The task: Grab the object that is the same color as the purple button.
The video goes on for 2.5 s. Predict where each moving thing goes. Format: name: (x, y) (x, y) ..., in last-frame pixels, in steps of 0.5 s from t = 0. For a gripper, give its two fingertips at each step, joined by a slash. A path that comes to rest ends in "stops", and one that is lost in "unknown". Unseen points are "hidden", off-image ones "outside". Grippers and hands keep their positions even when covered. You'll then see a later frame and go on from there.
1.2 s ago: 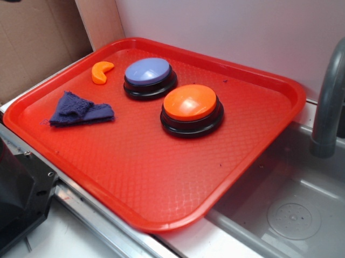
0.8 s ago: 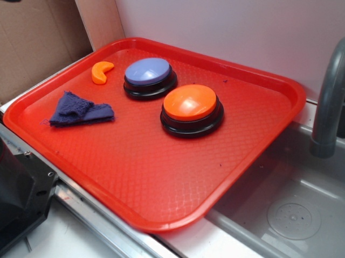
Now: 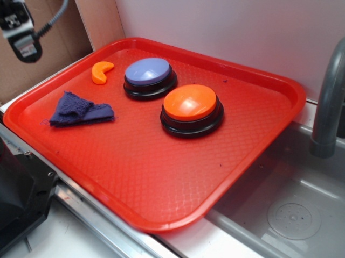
folded purple cloth: (80, 111) (80, 111) (80, 111) (73, 101) (66, 91) (60, 81)
robot's right gripper: (33, 33)/(41, 54) (78, 60)/(75, 85) (102, 93)/(98, 119) (102, 106)/(99, 125) (97, 109)/(96, 120) (83, 83)/(88, 91)

